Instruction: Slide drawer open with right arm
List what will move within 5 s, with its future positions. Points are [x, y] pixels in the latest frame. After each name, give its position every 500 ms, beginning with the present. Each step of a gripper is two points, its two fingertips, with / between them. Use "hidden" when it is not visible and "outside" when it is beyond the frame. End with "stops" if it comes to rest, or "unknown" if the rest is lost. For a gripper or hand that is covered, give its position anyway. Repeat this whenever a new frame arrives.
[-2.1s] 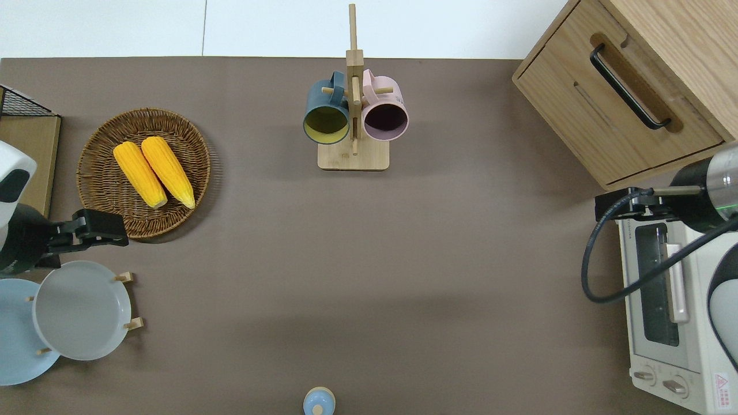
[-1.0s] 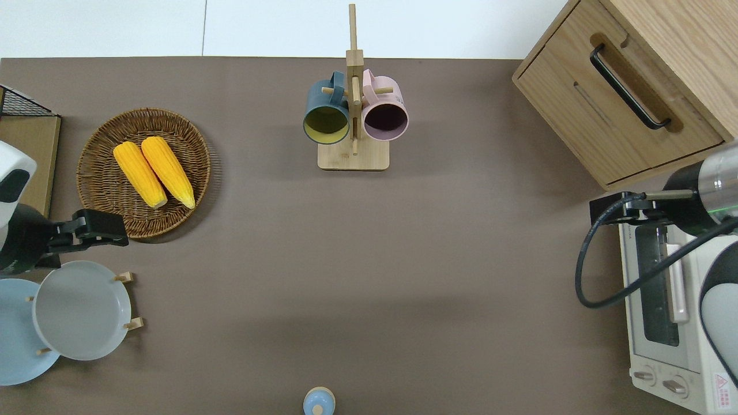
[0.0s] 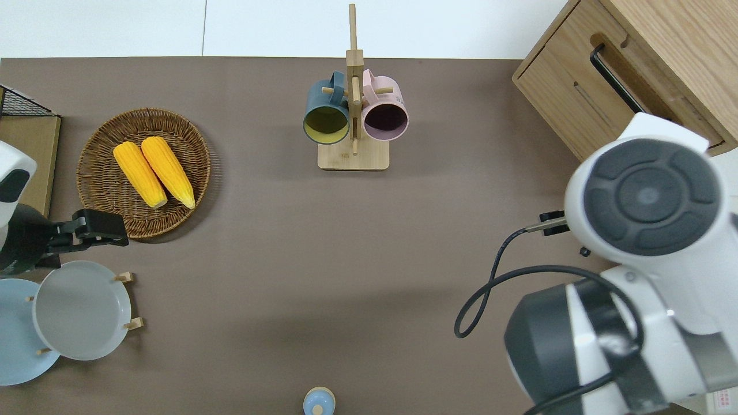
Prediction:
wooden drawer with black handle: [685, 53] [685, 53] [685, 53] [685, 53] [685, 53] [685, 53] [685, 53] [685, 53] [684, 54] [677, 58] [650, 77]
right gripper: [542, 219]/[544, 228] [653, 186]/[647, 192] [622, 182]/[616, 188] [595, 167]/[590, 173] [594, 145]/[589, 151] [613, 119]/[607, 125] [635, 99]/[628, 104] [650, 86]/[642, 93] [649, 84]/[642, 92] [632, 94]/[627, 101] [601, 116]/[595, 123]

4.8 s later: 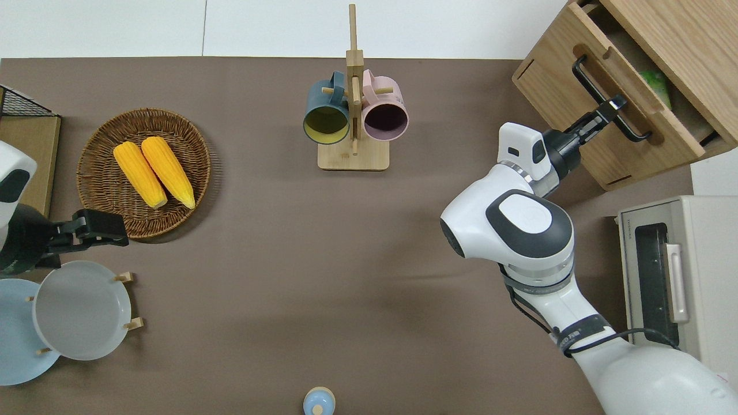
wooden drawer with black handle: [669, 63] [624, 96] [591, 120] [580, 129] stops
small green packet: [653, 91] [602, 127] [567, 155] [554, 167] stops
right gripper: [624, 100]/[618, 107] [568, 140]/[563, 146] [530, 171]/[525, 176] [517, 184]/[512, 190] [518, 183]/[513, 188] [505, 195]/[500, 201] [510, 208]/[504, 214] [554, 222]/[548, 229] [594, 237]/[589, 244] [603, 238]/[601, 246] [612, 239]/[612, 248]

